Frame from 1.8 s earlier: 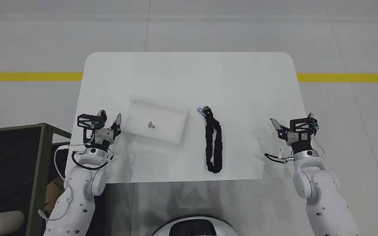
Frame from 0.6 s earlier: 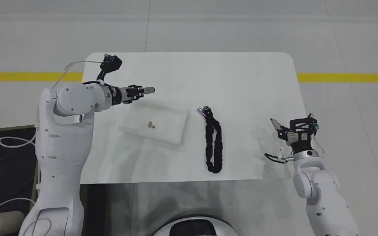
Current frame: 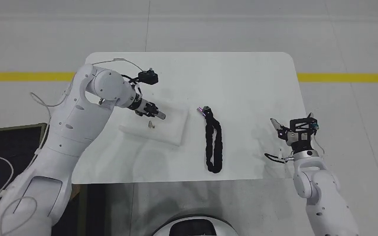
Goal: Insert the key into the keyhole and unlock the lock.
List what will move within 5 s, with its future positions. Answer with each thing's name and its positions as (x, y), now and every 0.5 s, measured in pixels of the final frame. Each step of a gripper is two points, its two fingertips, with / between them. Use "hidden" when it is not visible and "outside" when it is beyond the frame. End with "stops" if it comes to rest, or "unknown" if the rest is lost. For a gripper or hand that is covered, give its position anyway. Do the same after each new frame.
small silver key: (151, 125) (151, 125) (151, 125) (151, 125) (151, 124) (148, 115) (145, 105) (142, 96) stops
robot's left gripper: (143, 109)/(166, 117) (144, 120)/(157, 125) (144, 124)/(152, 126) (147, 122)/(155, 125) (150, 123)/(150, 123) (140, 113)/(140, 113) (139, 95)/(139, 95) stops
robot's right gripper: (270, 119)/(309, 114) (270, 119)/(309, 114) (270, 119)/(309, 114) (270, 119)/(309, 114) (270, 119)/(309, 114) (270, 119)/(309, 114) (270, 119)/(309, 114) (242, 117)/(272, 106) (199, 131)/(223, 114) (198, 124)/(201, 121) (205, 117)/(208, 115)

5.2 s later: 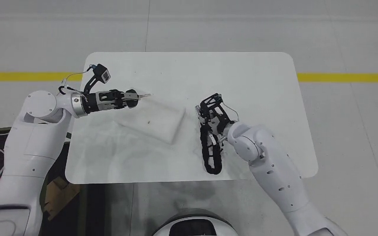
black chain lock: (210, 141) (209, 140) (211, 135) (211, 151) (210, 152) (208, 153) (209, 153) (210, 153) stops
robot's right gripper: (198, 119)/(207, 114) (197, 118)/(206, 111) (212, 107)/(213, 107) (205, 125)/(205, 125) (200, 126)/(213, 116) (202, 133)/(213, 121) (209, 123)/(210, 123) (222, 122)/(223, 121) (211, 135)/(227, 120) (203, 145)/(224, 124) (208, 143)/(221, 124)

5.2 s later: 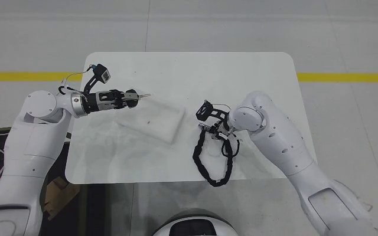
black chain lock: (213, 153) (214, 151) (219, 148) (218, 148) (218, 144) (215, 129) (213, 112) (227, 111) (242, 95) (248, 86) (240, 87)
robot's right gripper: (213, 139)/(220, 128) (222, 122)/(223, 122) (222, 131)/(225, 128) (219, 132)/(224, 125) (223, 119)/(223, 119) (218, 115)/(218, 115) (217, 106)/(217, 106) (245, 96)/(245, 95) (254, 79)/(254, 78) (257, 74)/(258, 74) (259, 71)/(260, 71)

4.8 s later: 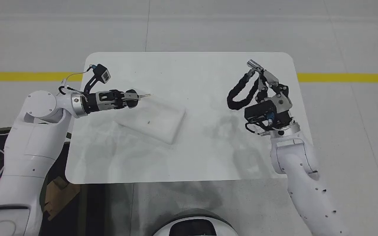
small silver key: (142, 96) (142, 96) (142, 96) (142, 96) (144, 98) (147, 101) (149, 104) stops
black chain lock: (245, 87) (234, 88) (221, 96) (208, 103) (212, 111) (219, 118) (227, 126) (226, 132) (228, 134) stops
robot's left gripper: (139, 97)/(139, 97) (139, 97)/(139, 97) (139, 97)/(139, 97) (139, 97)/(139, 97) (146, 105)/(146, 105) stops
robot's right gripper: (261, 71)/(262, 70) (255, 72)/(255, 71) (226, 84)/(226, 84) (210, 95)/(210, 95) (217, 95)/(216, 96) (207, 110)/(206, 111) (235, 117)/(235, 116) (236, 133)/(236, 132) (238, 131)/(239, 131) (233, 132)/(242, 127) (235, 132)/(239, 129)

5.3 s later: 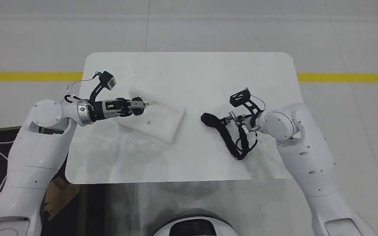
small silver key: (149, 104) (149, 104) (149, 104) (149, 104) (149, 104) (152, 106) (158, 111) (161, 115) (164, 119) (165, 121) (165, 122)
black chain lock: (229, 131) (225, 124) (222, 117) (217, 110) (214, 110) (209, 123) (194, 138) (191, 139) (188, 139) stops
robot's left gripper: (145, 105)/(145, 104) (145, 105)/(145, 104) (145, 105)/(145, 104) (145, 105)/(145, 104) (145, 105)/(145, 104) (147, 107)/(147, 107) (157, 115)/(157, 115) (160, 118)/(160, 118) (160, 119)/(160, 118) (161, 120)/(161, 120) (162, 121)/(162, 121)
robot's right gripper: (238, 123)/(239, 123) (238, 117)/(238, 116) (227, 103)/(227, 102) (228, 94)/(229, 94) (225, 93)/(225, 94) (220, 102)/(220, 102) (201, 115)/(201, 115) (197, 122)/(197, 122) (192, 122)/(192, 122) (189, 124)/(189, 124) (188, 124)/(188, 125)

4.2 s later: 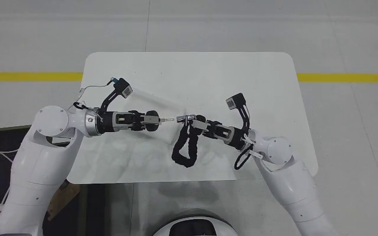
robot's right gripper: (191, 123)/(191, 123) (190, 124)/(190, 124) (188, 124)/(188, 124) (185, 126)/(185, 126) (184, 126)/(184, 126) (181, 127)/(181, 127) (188, 122)/(188, 122) (188, 121)/(188, 121) (185, 125)/(185, 125) (184, 126)/(184, 126) (188, 124)/(188, 124)

